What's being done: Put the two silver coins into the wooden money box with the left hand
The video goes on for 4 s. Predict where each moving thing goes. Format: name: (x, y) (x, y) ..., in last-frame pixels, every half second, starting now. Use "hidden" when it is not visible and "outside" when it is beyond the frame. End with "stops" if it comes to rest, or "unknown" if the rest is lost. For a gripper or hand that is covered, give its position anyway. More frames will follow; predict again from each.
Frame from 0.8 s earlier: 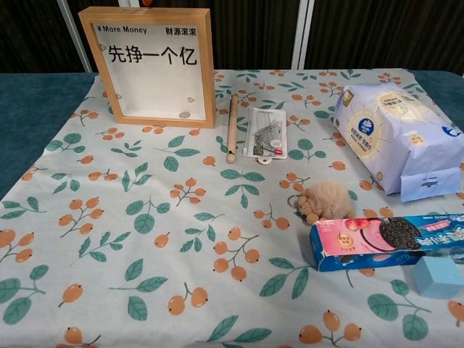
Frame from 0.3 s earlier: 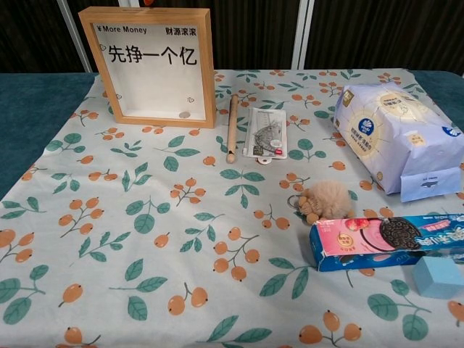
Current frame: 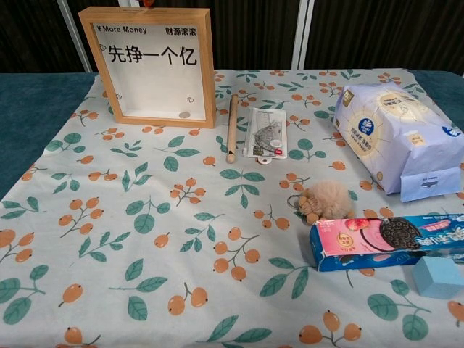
silver coin: (184, 115) (184, 115) (184, 115) (184, 115) (187, 114) (199, 114) stops
robot's left hand: outside (147, 0) (147, 0) (147, 3) (147, 4) outside outside outside outside

